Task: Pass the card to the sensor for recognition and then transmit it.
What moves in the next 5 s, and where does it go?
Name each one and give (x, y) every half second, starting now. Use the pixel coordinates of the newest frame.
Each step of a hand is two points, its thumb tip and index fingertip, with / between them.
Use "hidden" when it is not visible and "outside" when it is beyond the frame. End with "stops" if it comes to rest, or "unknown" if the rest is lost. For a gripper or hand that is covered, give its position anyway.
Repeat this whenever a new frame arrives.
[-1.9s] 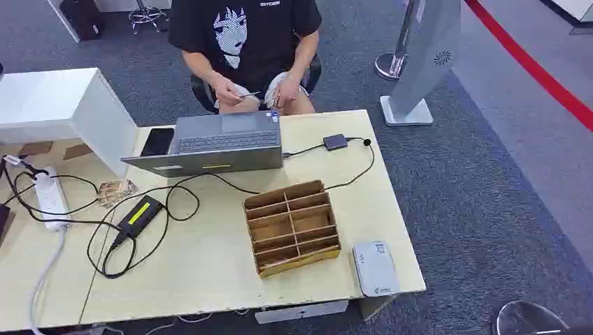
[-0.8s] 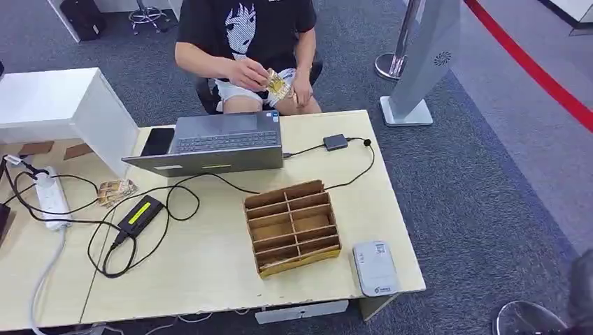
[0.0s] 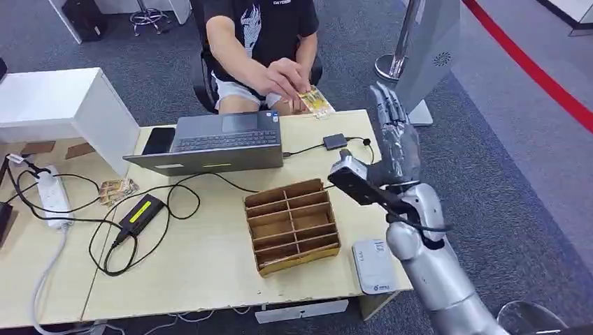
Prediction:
yellow printed card: (317, 102) (341, 137) (331, 109) (332, 125) (368, 197) (387, 244) (378, 254) (380, 244) (350, 197) (298, 124) (281, 105)
human hand on the left: (302, 94) (323, 127) (315, 110) (289, 79) (258, 83) (251, 73) (257, 79) (258, 81) (267, 81) (281, 81) (273, 87)
human hand on the right: (288, 100)/(293, 112) (290, 104)/(295, 114) (286, 100)/(291, 112) (282, 93)/(283, 106) (261, 78)/(260, 88) (251, 61)/(251, 76) (251, 70)/(257, 83) (254, 72)/(259, 86) (264, 78)/(266, 91) (279, 85)/(276, 98) (282, 89)/(280, 101)
five-fingered robot hand: (344, 152)/(373, 87) (341, 142)/(359, 75) (332, 113)/(334, 103) (331, 130)/(335, 117) (368, 201)/(366, 190) (390, 249)/(387, 238) (378, 258)/(374, 247) (381, 248)/(378, 239) (352, 202)/(349, 190) (301, 131)/(298, 114) (288, 114)/(281, 98)

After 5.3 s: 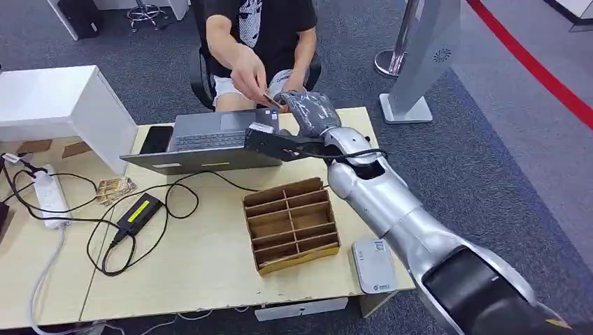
yellow printed card: (276, 103) (269, 74) (268, 69) (268, 64) (268, 58) (264, 62) (261, 66) (254, 70) (246, 75) (259, 81) (285, 89)
human hand on the left: (266, 91) (259, 73) (263, 68) (266, 63) (270, 58) (263, 63) (256, 67) (248, 71) (240, 74) (246, 74) (261, 70)
human hand on the right: (283, 91)/(281, 102) (266, 81)/(260, 91) (267, 72)/(262, 81) (267, 63)/(264, 72) (268, 54)/(266, 62) (264, 58)/(260, 66) (260, 63)/(254, 70) (254, 68)/(247, 75) (247, 72)/(240, 79) (259, 77)/(255, 84) (284, 81)/(285, 91)
five-fingered robot hand: (286, 113)/(276, 98) (281, 160)/(279, 84) (281, 202)/(274, 134) (281, 244)/(269, 184) (282, 286)/(264, 234) (278, 279)/(265, 245) (275, 272)/(267, 257) (274, 268)/(267, 256) (274, 265)/(266, 252) (286, 214)/(279, 199) (305, 132)/(301, 113)

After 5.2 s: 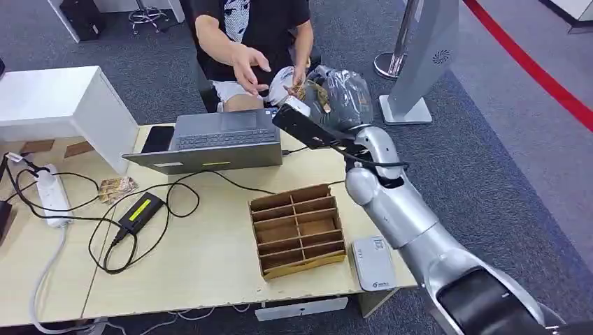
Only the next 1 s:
small yellow packet: (321, 96) (314, 112) (303, 81)
human hand on the left: (268, 68) (298, 104) (296, 75)
five-fingered robot hand: (313, 99)/(310, 79) (309, 116)/(308, 96) (296, 113)/(309, 70)

